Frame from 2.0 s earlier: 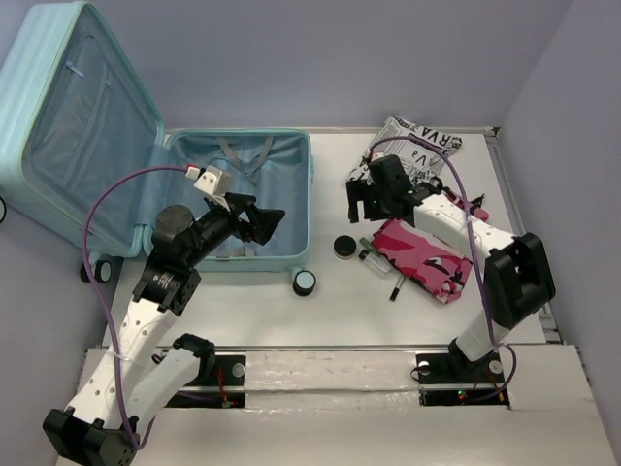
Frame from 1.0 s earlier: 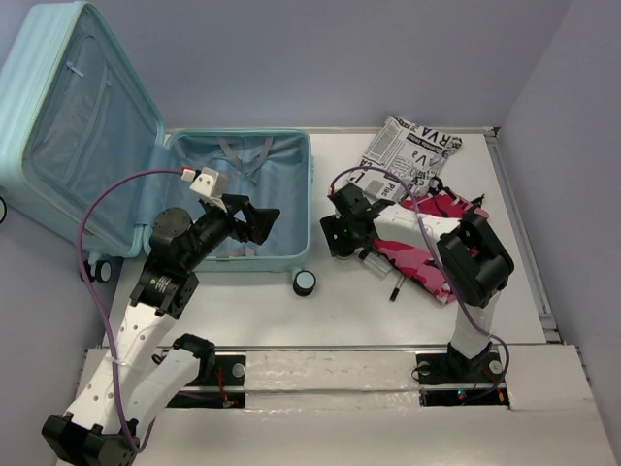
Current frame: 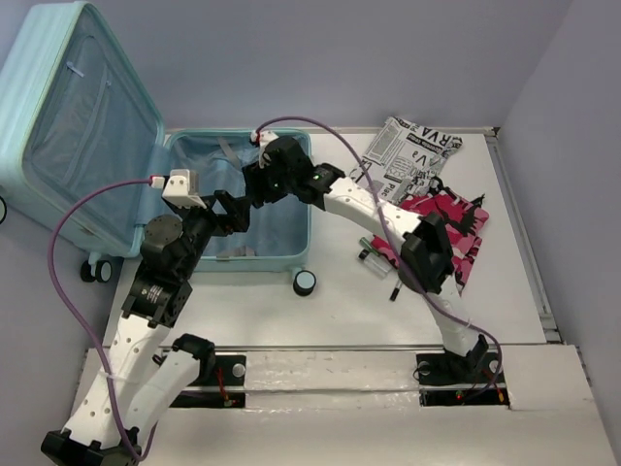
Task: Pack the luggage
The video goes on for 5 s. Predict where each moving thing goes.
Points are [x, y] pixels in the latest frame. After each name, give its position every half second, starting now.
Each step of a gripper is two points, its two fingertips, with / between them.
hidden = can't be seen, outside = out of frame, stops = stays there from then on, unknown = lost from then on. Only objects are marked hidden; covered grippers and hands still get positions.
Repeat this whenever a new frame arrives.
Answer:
clear bottle with black cap: [375, 263] [375, 263] [375, 263] hidden hidden hidden hidden hidden hidden hidden [177, 240]
small green tube: [370, 248] [370, 248] [370, 248] hidden hidden hidden hidden [352, 256] [346, 260] stops
slim cosmetic stick with black cap: [397, 287] [397, 287] [397, 287] [397, 287] [397, 287] [397, 287] [397, 287] [397, 287] hidden [364, 260] [285, 176]
robot's left gripper: [215, 196]/[249, 196] [214, 197]/[248, 196] [307, 212]/[335, 222] [353, 260]/[383, 263] [356, 261]/[383, 257] [361, 258]/[376, 256] [336, 243]/[352, 242] [233, 180]/[245, 170] [226, 198]/[248, 177] [236, 210]/[262, 198] [248, 231]/[272, 223]
robot's right gripper: [249, 196]/[267, 187] [241, 197]/[264, 184] [380, 167]/[396, 167] [406, 194]/[420, 195] [390, 208]/[404, 206] [383, 216]/[401, 214] [389, 250]/[409, 256] [391, 270]/[409, 276] [383, 284]/[395, 287] [365, 268]/[368, 269] [285, 189]/[291, 188]

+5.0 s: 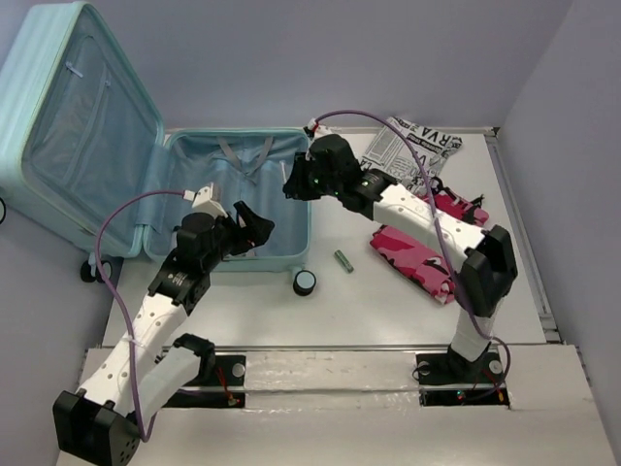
small green tube: [343, 261] [347, 258] hidden hidden hidden hidden [246, 247] hidden hidden hidden hidden
slim cosmetic stick with black cap: [284, 176] hidden [287, 221] stops
robot's left gripper: [248, 231]/[272, 223] [318, 262]/[339, 264] [348, 257]/[370, 258] [340, 251]/[359, 251] [346, 245]/[351, 245] [235, 182]/[241, 177] [246, 195]/[272, 183] [352, 212]/[381, 215] [358, 235]/[385, 240] [367, 238]/[392, 244] [375, 245]/[393, 249]
robot's right gripper: [285, 189]/[291, 188] [342, 176]/[362, 178] [407, 218]/[426, 223] [401, 226]/[418, 230] [398, 228]/[415, 232] [398, 238]/[414, 242] [407, 226]/[430, 233] [466, 211]/[489, 234] [476, 236]/[494, 263] [464, 238]/[481, 263] [460, 232]/[466, 243]

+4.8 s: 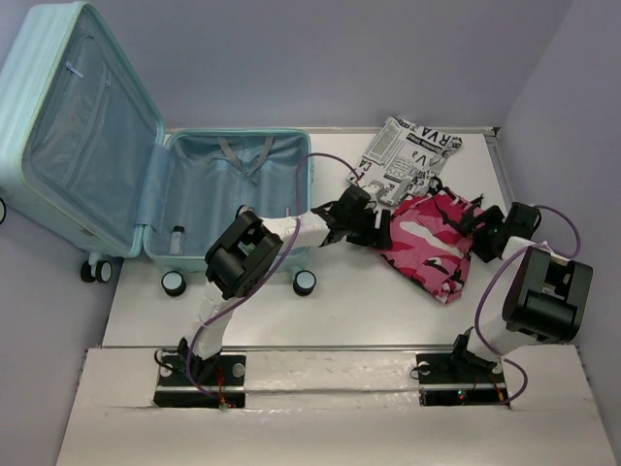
pink camouflage garment: [432, 243] [432, 247] [432, 248] [409, 215] [309, 207] [249, 202] stops
newspaper-print garment: [403, 161] [403, 161] [403, 161] [403, 161] [403, 161] [403, 161] [403, 161] [403, 161] [403, 168] [416, 189] [428, 207]
robot's left gripper: [372, 242]/[392, 247] [379, 245]/[393, 248] [383, 253]/[386, 254] [372, 212]/[376, 212] [214, 175]/[226, 169] [164, 192]/[191, 171] [253, 181]/[280, 173] [309, 206]/[338, 206] [325, 207]/[354, 209] [353, 209]/[384, 215] [365, 218]/[395, 226]
robot's right gripper: [460, 227]/[471, 246] [461, 238]/[463, 241] [463, 233]/[466, 237] [438, 177]/[441, 179] [300, 140]/[305, 141] [297, 151]/[322, 154] [409, 180]/[434, 193] [409, 182]/[431, 197] [416, 193]/[418, 195] [440, 230]/[462, 249] [465, 209]/[485, 231]

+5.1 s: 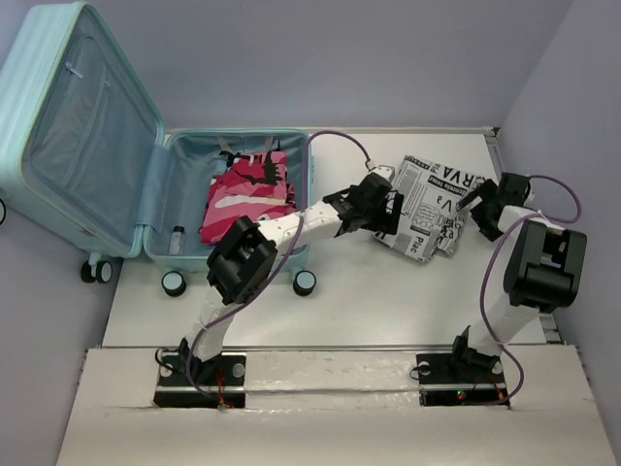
newspaper-print garment: [428, 207] [428, 207] [420, 207] [416, 207] [412, 208] [410, 203] [382, 176] [302, 152] [237, 161] [240, 187] [241, 197]
robot's left gripper: [366, 219]/[394, 226] [361, 213]/[388, 217] [370, 219]/[396, 222] [376, 220]/[398, 221] [384, 222]/[389, 222] [381, 218]/[386, 218] [360, 174]/[364, 174] [305, 186]/[309, 185] [232, 180]/[238, 178] [189, 203]/[220, 185] [90, 258]/[122, 223]
robot's right gripper: [464, 207]/[483, 229] [461, 193]/[476, 213] [452, 191]/[459, 201] [443, 186]/[451, 202] [442, 197]/[442, 199] [436, 186]/[436, 188] [413, 154]/[414, 155] [318, 117]/[319, 118] [246, 128]/[248, 129] [263, 148]/[283, 156] [295, 149]/[316, 145]

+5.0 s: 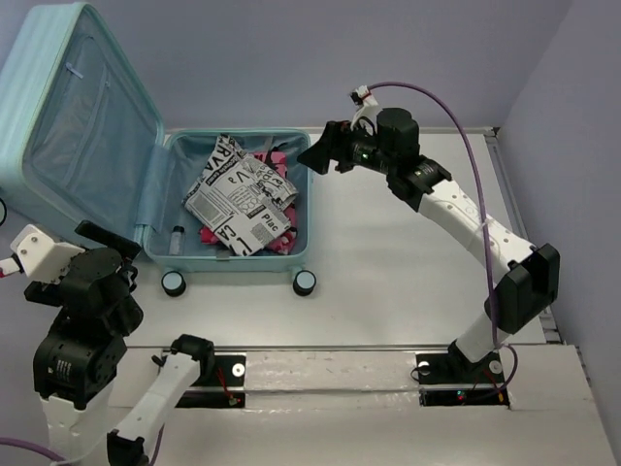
light blue suitcase: [157, 160] [157, 160] [157, 160] [165, 158] [203, 165] [228, 186] [231, 189] [231, 189] [245, 190] [297, 198] [310, 200]
robot's left gripper: [78, 266]/[110, 230] [53, 202]/[85, 170] [51, 235]/[74, 212] [60, 207]/[60, 206] [181, 189]/[186, 188] [264, 168]/[312, 182] [120, 129]/[120, 129] [128, 191]/[128, 191] [160, 212]/[160, 212] [231, 240]/[231, 240] [166, 125]/[171, 120]
robot's right gripper: [299, 157]/[320, 152] [314, 189]/[334, 182] [318, 190]/[337, 182] [319, 192]/[338, 184] [323, 185]/[345, 182] [367, 172]/[374, 173] [365, 188]/[365, 188] [357, 197]/[357, 197] [353, 204]/[353, 204] [388, 166]/[388, 166] [384, 192]/[384, 192]

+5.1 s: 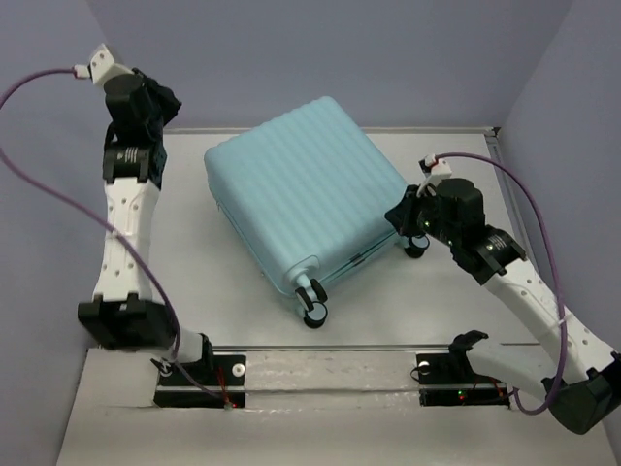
light blue suitcase: [310, 200] [307, 199] [300, 197] [298, 194] [298, 194] [298, 194] [296, 187] stops
robot's left gripper: [167, 96]/[172, 92] [218, 130]/[222, 127] [223, 168]/[224, 168] [225, 233]/[227, 232] [189, 168]/[201, 161] [189, 125]/[198, 118] [204, 157]/[212, 151] [186, 173]/[204, 159] [281, 179]/[281, 179] [317, 294]/[317, 294] [295, 258]/[295, 258]
robot's right gripper: [387, 213]/[387, 213] [389, 247]/[389, 247] [388, 211]/[388, 211] [340, 117]/[360, 124] [398, 164]/[398, 164] [397, 229]/[397, 229] [388, 198]/[388, 198] [380, 152]/[396, 157] [377, 228]/[377, 228] [370, 241]/[370, 241] [374, 240]/[376, 240]

